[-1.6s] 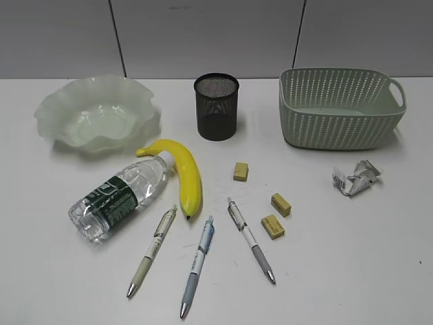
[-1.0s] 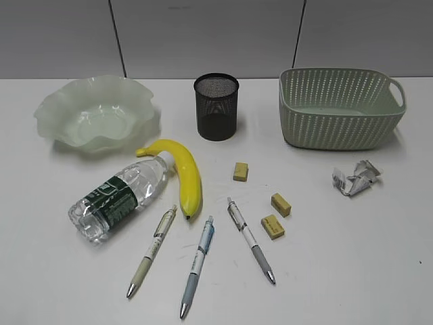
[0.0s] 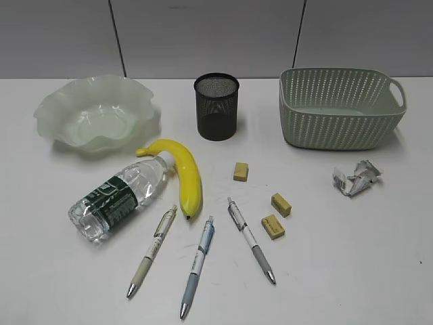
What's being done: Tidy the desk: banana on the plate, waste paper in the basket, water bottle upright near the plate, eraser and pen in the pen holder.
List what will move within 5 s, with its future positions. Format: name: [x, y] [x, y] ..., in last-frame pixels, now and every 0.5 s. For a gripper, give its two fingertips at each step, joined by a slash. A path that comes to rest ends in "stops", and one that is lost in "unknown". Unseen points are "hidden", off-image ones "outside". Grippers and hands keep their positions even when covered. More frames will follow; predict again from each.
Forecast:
yellow banana: [181, 171] [181, 171] [181, 171] [181, 171] [181, 171] [181, 171] [182, 171] [183, 150] [154, 85] [78, 67] [87, 101]
robot's left gripper: outside outside [7, 82]/[21, 76] [133, 139]/[155, 130] [171, 164]/[198, 157] [170, 175]/[205, 170] [175, 192]/[206, 187] [187, 179]/[205, 176] [143, 64]/[165, 63] [65, 66]/[86, 67] [87, 116]/[105, 116]

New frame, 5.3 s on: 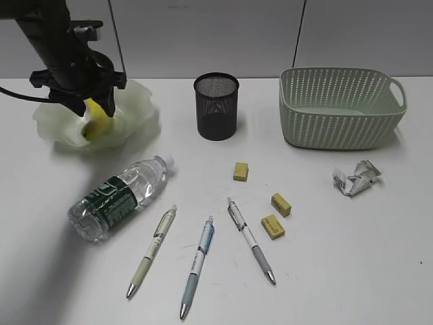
crumpled waste paper: [357, 178] [357, 178] [357, 178] [357, 178] [357, 178] [357, 178] [356, 178] [355, 178] [354, 177] [363, 187] [372, 197]
robot's left gripper: [86, 112]/[111, 112] [54, 87]/[85, 89] outside outside stops
robot's right gripper: outside outside outside outside outside outside [432, 127]/outside [360, 155]/[397, 151] [343, 177]/[375, 174] [363, 194]/[363, 193] [383, 124]/[384, 123]

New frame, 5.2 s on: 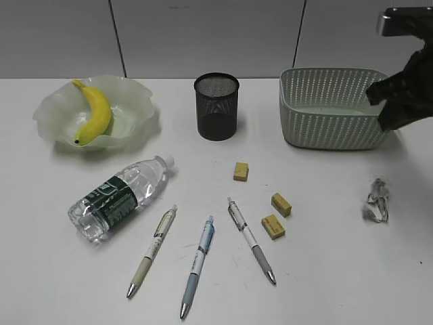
crumpled waste paper: [376, 201] [376, 201] [376, 181] [365, 140] [347, 98] [332, 115] [336, 115] stops
robot's left gripper: outside outside outside outside outside outside outside outside outside outside [30, 137]/[63, 145]
robot's right gripper: [385, 127]/[394, 126] [359, 184]/[401, 186] [374, 203]/[377, 203] [389, 81]/[391, 81] [347, 81]/[350, 81] [333, 86]/[367, 84] [395, 89]/outside outside outside stops

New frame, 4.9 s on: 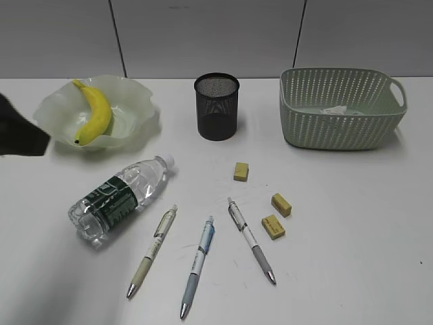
water bottle with green label: [120, 198] [120, 198] [120, 198] [120, 198] [120, 199] [139, 150] [88, 114] [66, 138] [73, 153] [80, 156] [75, 157]
robot's left gripper: [2, 138]/[35, 145] [113, 151]/[143, 164] [121, 163]/[148, 181] [124, 177]/[150, 195] [126, 179]/[148, 194] [127, 134]/[154, 147] [69, 88]/[104, 100] [38, 126]/[75, 136] [48, 144]/[81, 150] [60, 145]/[92, 151] [55, 148]/[86, 155]

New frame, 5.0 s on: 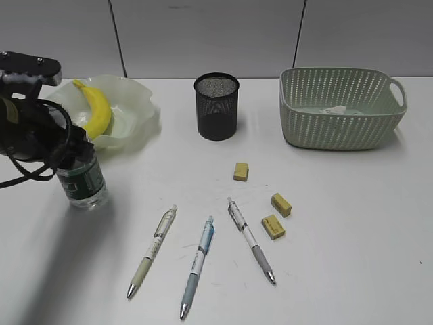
robot's left gripper: [53, 148]/[86, 155] [45, 138]/[84, 146] outside/[20, 159] outside outside stops
robot's right gripper: outside outside outside outside outside outside outside [308, 148]/[344, 130] [235, 208]/[267, 190] [227, 221]/[256, 204] [236, 223]/[244, 218]

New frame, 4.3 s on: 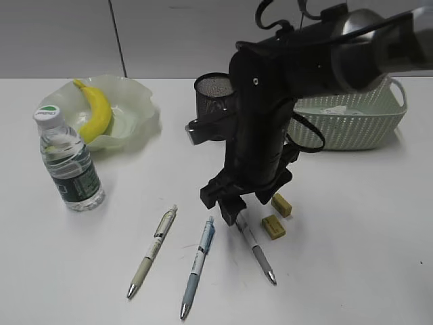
white pen with grey grip: [251, 240] [252, 241] [252, 242] [253, 242] [253, 242] [251, 233] [222, 130] [211, 47] [209, 45] [209, 63] [210, 82]
robot's right gripper: [229, 218]/[259, 200] [230, 227]/[251, 215] [237, 221]/[241, 218] [224, 229]/[246, 217] [219, 230]/[241, 216] [231, 223]/[238, 218] [201, 105]/[210, 101] [193, 3]/[202, 0] [202, 22]/[210, 20] [200, 48]/[213, 44] [203, 44]/[230, 36]

